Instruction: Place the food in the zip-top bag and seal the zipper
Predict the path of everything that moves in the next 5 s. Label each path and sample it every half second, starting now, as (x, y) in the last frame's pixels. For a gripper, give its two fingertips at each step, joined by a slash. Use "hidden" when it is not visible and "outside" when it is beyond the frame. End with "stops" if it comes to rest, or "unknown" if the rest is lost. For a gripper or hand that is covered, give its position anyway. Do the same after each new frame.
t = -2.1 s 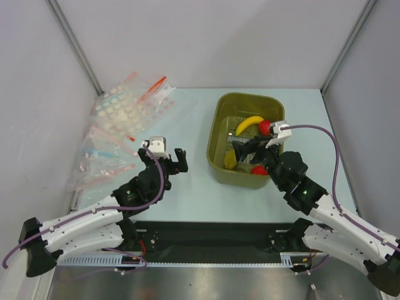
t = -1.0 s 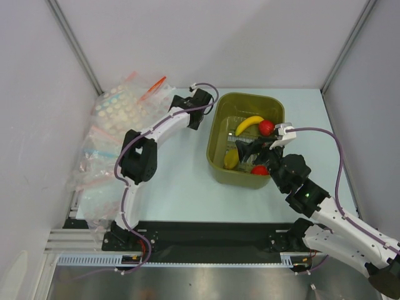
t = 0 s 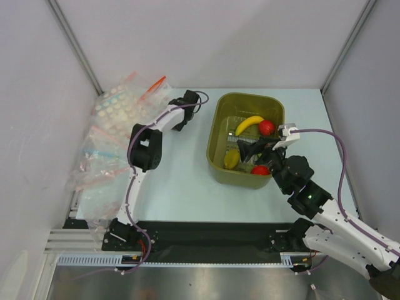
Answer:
clear zip-top bag with orange zipper: (164, 104) (164, 104) (164, 104) (164, 104) (164, 104) (164, 104) (167, 104) (177, 113) (169, 135) (156, 150) (158, 155)
robot's left gripper: (162, 121)/(171, 128) (167, 126)/(167, 126) (170, 118)/(170, 118) (167, 103)/(177, 105) (166, 120)/(184, 123) (159, 126)/(177, 127) (167, 126)/(170, 125) (177, 139)/(177, 139) (179, 146)/(179, 146) (169, 151)/(170, 151) (170, 152)/(170, 152)
robot's right gripper: (239, 140)/(260, 137) (240, 140)/(260, 137) (240, 140)/(261, 137) (239, 140)/(260, 137) (239, 140)/(260, 137) (239, 140)/(260, 137) (239, 140)/(260, 137) (238, 141)/(258, 138) (236, 142)/(256, 138) (217, 154)/(235, 146) (190, 182)/(202, 165)

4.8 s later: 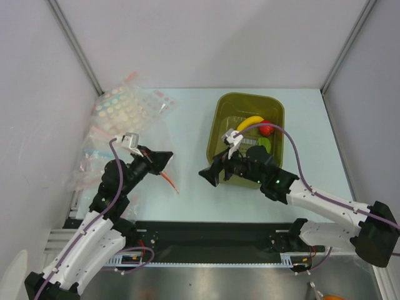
clear zip-top bag with orange zipper: (157, 154) (159, 157) (178, 153) (195, 147) (207, 138) (209, 141) (212, 136) (213, 134) stops
robot's left gripper: (171, 152)/(172, 152) (175, 151)/(175, 151) (192, 142)/(193, 142) (185, 136)/(203, 142) (192, 138)/(212, 150) (187, 137)/(207, 151) (192, 143)/(208, 160) (193, 144)/(207, 161) (192, 141)/(203, 153) (194, 141)/(204, 153) (204, 148)/(204, 149)
robot's right gripper: (199, 172)/(213, 158) (188, 184)/(199, 166) (189, 182)/(197, 167) (206, 158)/(206, 158) (220, 146)/(220, 146) (228, 150)/(228, 150) (232, 148)/(232, 148) stops

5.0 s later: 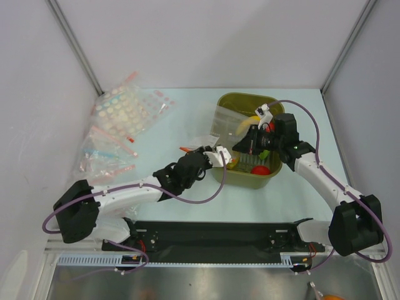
clear zip-top bag with orange zipper: (215, 133) (218, 132) (223, 129) (213, 125) (202, 137) (198, 145) (201, 147) (207, 145) (210, 144) (210, 149) (210, 153)
robot's left gripper: (203, 147)/(204, 149) (203, 149)/(203, 149) (199, 145)/(199, 145) (197, 145)/(197, 145) (207, 154)/(207, 154) (211, 157)/(211, 157) (203, 151)/(214, 159) (206, 151)/(206, 151) (201, 148)/(202, 148) (193, 144)/(199, 147) (189, 143)/(211, 154)
robot's right gripper: (233, 148)/(233, 148) (230, 147)/(236, 146) (239, 141)/(253, 137) (231, 147)/(241, 141) (212, 162)/(221, 152) (217, 154)/(217, 153) (215, 152)/(215, 152) (211, 155)/(211, 155) (222, 150)/(222, 150) (215, 155)/(215, 155) (211, 157)/(211, 157)

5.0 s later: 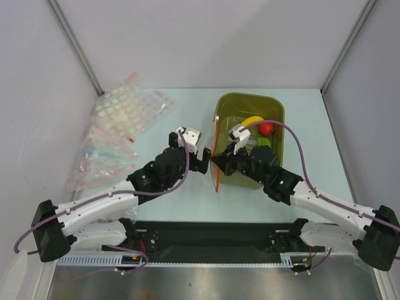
clear zip-top bag with orange zipper: (210, 153) (211, 151) (211, 150) (211, 151) (208, 151) (206, 148) (209, 151) (205, 153) (201, 152) (201, 152) (202, 144)
robot's left gripper: (189, 143)/(211, 154) (194, 146)/(214, 157) (194, 144)/(214, 155) (196, 147)/(215, 155) (205, 151)/(207, 152) (195, 146)/(195, 146) (198, 147)/(207, 151) (206, 152)/(207, 152) (195, 148)/(195, 148) (194, 151)/(194, 151) (197, 139)/(197, 139)
robot's right gripper: (211, 157)/(211, 157) (213, 155)/(213, 155) (214, 154)/(214, 154) (212, 156)/(212, 156) (212, 157)/(212, 157) (216, 152)/(216, 152) (212, 156)/(212, 156) (212, 157)/(212, 157) (220, 147)/(232, 143) (230, 141)/(252, 140) (237, 127)/(257, 130)

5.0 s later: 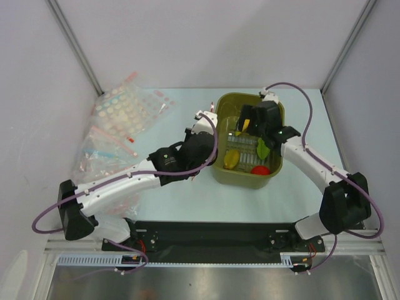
clear zip-top bag with orange zipper: (202, 143) (205, 140) (209, 143) (208, 149) (207, 151) (204, 147) (204, 143) (207, 141) (204, 136) (188, 132) (204, 143)
green star fruit: (264, 148) (264, 148) (263, 149) (258, 137) (239, 124) (226, 131) (221, 139) (230, 141) (231, 134) (228, 133) (243, 138)
robot's left gripper: (197, 139)/(197, 139) (198, 132)/(198, 132) (205, 141)/(205, 141) (206, 147)/(206, 147) (208, 149)/(208, 149) (208, 145)/(208, 145) (209, 141)/(209, 141) (212, 137)/(212, 137) (208, 133)/(208, 133) (191, 128)/(191, 128) (208, 138)/(208, 138)
robot's right gripper: (238, 124)/(259, 128) (248, 127)/(268, 133) (257, 152)/(272, 154) (252, 137)/(264, 139) (234, 121)/(243, 124) (219, 132)/(227, 133) (212, 142)/(221, 144) (223, 144)/(233, 145) (225, 136)/(233, 136) (221, 135)/(228, 136) (236, 138)/(246, 140)

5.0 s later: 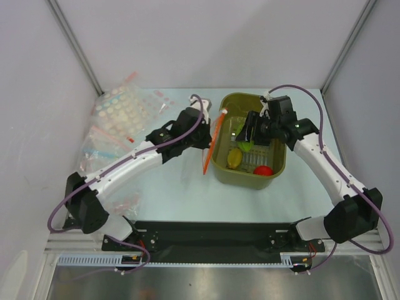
clear zip-top bag with orange zipper: (205, 144) (210, 144) (210, 144) (212, 143) (211, 143) (199, 137) (177, 131) (183, 141) (188, 142) (192, 141) (194, 139)
green star fruit: (244, 138) (247, 154) (249, 161) stops
yellow star fruit: (234, 158) (234, 156) (236, 148) (236, 148) (236, 148) (236, 148) (236, 148) (236, 148) (234, 148) (226, 126) (215, 122)
robot's left gripper: (211, 139)/(211, 139) (214, 138)/(214, 138) (216, 140)/(216, 140) (218, 140)/(218, 140) (207, 137)/(207, 137) (185, 127)/(185, 127) (169, 122)/(169, 122) (178, 134)/(178, 134) (186, 136)/(186, 136) (192, 134)/(192, 134) (197, 133)/(197, 133)
robot's right gripper: (237, 139)/(248, 142) (231, 149)/(248, 151) (223, 135)/(230, 136) (220, 134)/(223, 135) (227, 139)/(227, 139) (233, 136)/(234, 136) (229, 134)/(242, 138) (233, 144)/(250, 149) (233, 144)/(241, 146) (228, 117)/(233, 118) (212, 123)/(215, 124)

